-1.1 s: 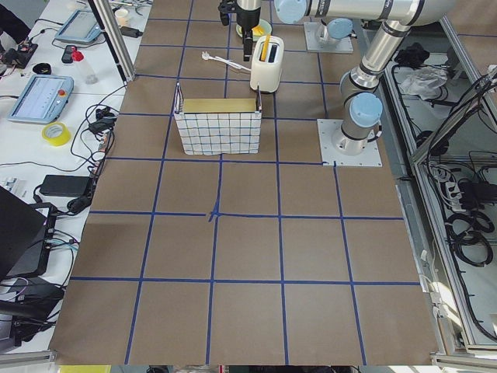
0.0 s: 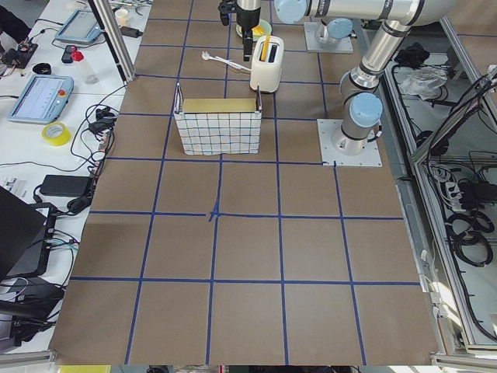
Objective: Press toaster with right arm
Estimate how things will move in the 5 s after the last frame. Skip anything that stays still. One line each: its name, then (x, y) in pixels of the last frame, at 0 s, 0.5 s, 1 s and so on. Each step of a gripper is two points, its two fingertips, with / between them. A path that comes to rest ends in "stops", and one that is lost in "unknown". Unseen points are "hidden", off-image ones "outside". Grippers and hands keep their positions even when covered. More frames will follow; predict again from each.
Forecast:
right gripper: outside outside outside (266, 10)/(267, 10) (270, 23)/(272, 23) (272, 31)/(274, 31) (272, 33)/(274, 32) (272, 35)/(275, 34) (272, 37)/(275, 36) (272, 40)/(274, 39) (272, 42)/(274, 41)

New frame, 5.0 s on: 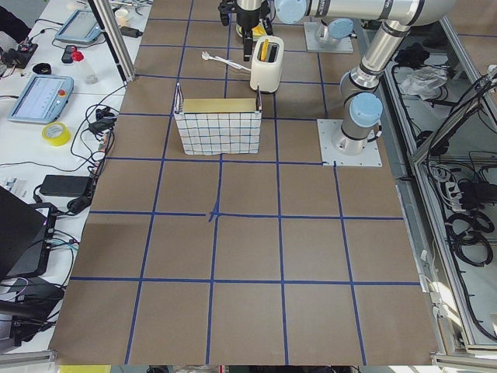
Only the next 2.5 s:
right gripper: (272, 42)/(274, 41) (269, 34)/(271, 34) (266, 27)/(268, 26) (263, 20)/(265, 20) outside outside

